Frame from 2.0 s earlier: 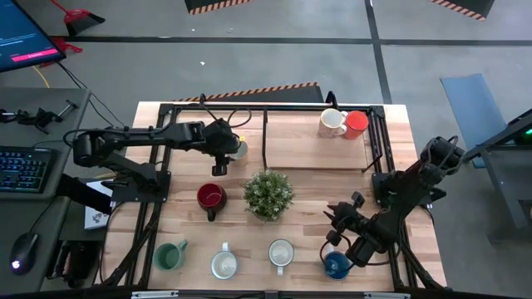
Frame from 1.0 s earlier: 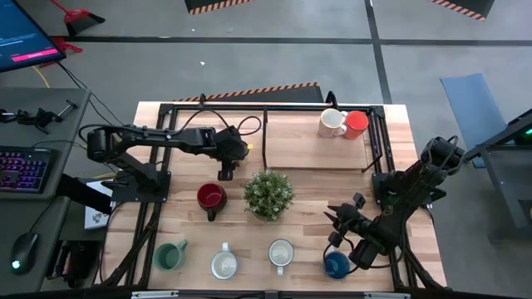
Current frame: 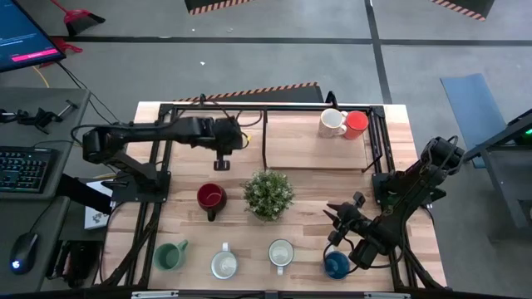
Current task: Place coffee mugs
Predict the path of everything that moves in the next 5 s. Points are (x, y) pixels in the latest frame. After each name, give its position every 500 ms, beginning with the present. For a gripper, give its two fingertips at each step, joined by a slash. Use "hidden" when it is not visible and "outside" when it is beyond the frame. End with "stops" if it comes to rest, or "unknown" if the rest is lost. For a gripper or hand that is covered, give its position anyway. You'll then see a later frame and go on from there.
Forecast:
pale yellow mug: (236, 140) (263, 92) (287, 112) (285, 119) (288, 125) stops
robot's left gripper: (233, 146)/(233, 146) (262, 104)/(262, 105) (283, 121)/(283, 122) (283, 127)/(283, 128) (285, 135)/(285, 136) (285, 133)/(285, 133) (284, 136)/(284, 136) (286, 132)/(285, 135) (287, 125)/(286, 131) (265, 107)/(264, 113) (232, 132)/(231, 136)
robot's right gripper: (324, 210)/(326, 206) (324, 206)/(327, 202) (324, 212)/(327, 208) (324, 213)/(327, 209) (324, 213)/(327, 210) (324, 214)/(327, 210) (324, 214)/(327, 210) (325, 215)/(327, 212) (325, 215)/(327, 212) (323, 211)/(325, 207) (316, 196)/(320, 193)

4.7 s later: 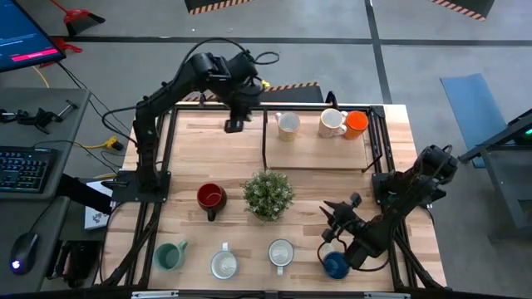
robot's left gripper: (250, 115)/(249, 121) (212, 148)/(211, 153) (211, 161)/(211, 166) (218, 161)/(218, 166) stops
robot's right gripper: (320, 205)/(322, 201) (315, 190)/(319, 187) (316, 192)/(318, 188) (328, 216)/(329, 212) (321, 212)/(323, 207) (325, 235)/(325, 231) (336, 250)/(337, 246) (336, 253)/(337, 249) (338, 258)/(339, 253) (332, 261)/(333, 256) (330, 259)/(331, 254)

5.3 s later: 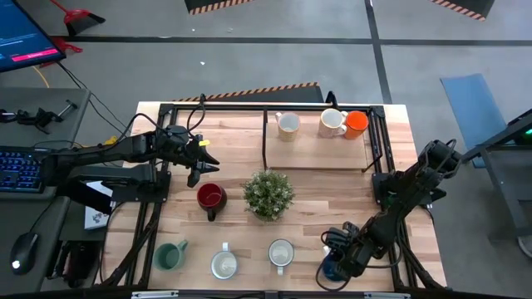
blue mug: (334, 266) (333, 264) (331, 260) (324, 240) (330, 205) (350, 166) (352, 157) hidden hidden hidden hidden
robot's right gripper: (330, 258)/(331, 254) (329, 256)/(331, 252) (328, 253)/(329, 250) (323, 234)/(323, 234) (334, 186)/(334, 186) (356, 157)/(356, 157) (356, 147)/(356, 147) stops

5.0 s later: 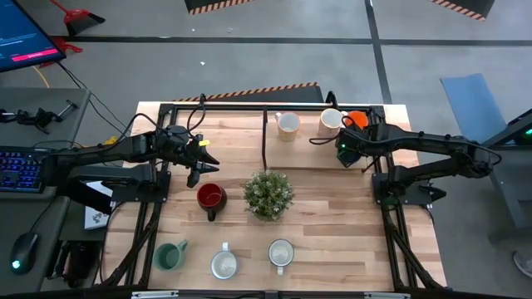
robot's right gripper: (355, 147)/(355, 147) (356, 144)/(358, 143) (359, 142)/(362, 140) (360, 140)/(364, 137) (348, 139)/(352, 137) (320, 178)/(321, 174) (298, 219)/(299, 214) (285, 239)/(285, 233) (282, 246)/(282, 240) stops

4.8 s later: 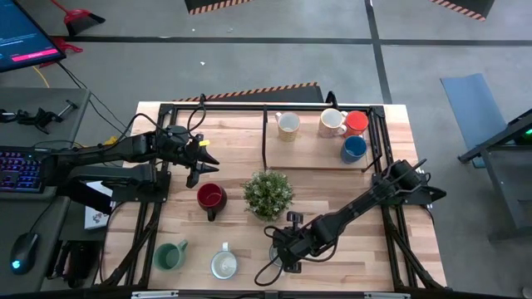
white mug with dark stripes: (282, 254) (282, 251) (286, 237) (293, 208) (300, 179) (304, 160) (308, 140) (311, 135) (312, 139) stops
robot's right gripper: (281, 247)/(281, 242) (279, 241)/(279, 240) (294, 228)/(294, 228) (306, 188)/(306, 188) (304, 149)/(304, 149) (317, 121)/(317, 121) (316, 123)/(316, 123) (315, 118)/(315, 118) (312, 122)/(312, 122) (317, 137)/(317, 137) (316, 134)/(316, 134)

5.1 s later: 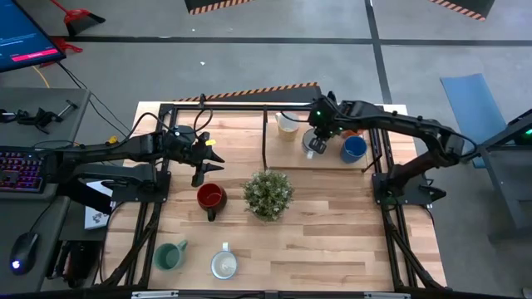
white mug with dark stripes: (313, 141) (313, 133) (310, 132) (310, 130) (310, 129) (310, 130) (309, 130) stops
robot's right gripper: (315, 133)/(315, 133) (314, 124)/(314, 124) (310, 124)/(310, 124) (309, 121)/(311, 119) (311, 122)/(311, 122) (313, 123)/(313, 123) (312, 124)/(312, 123) stops

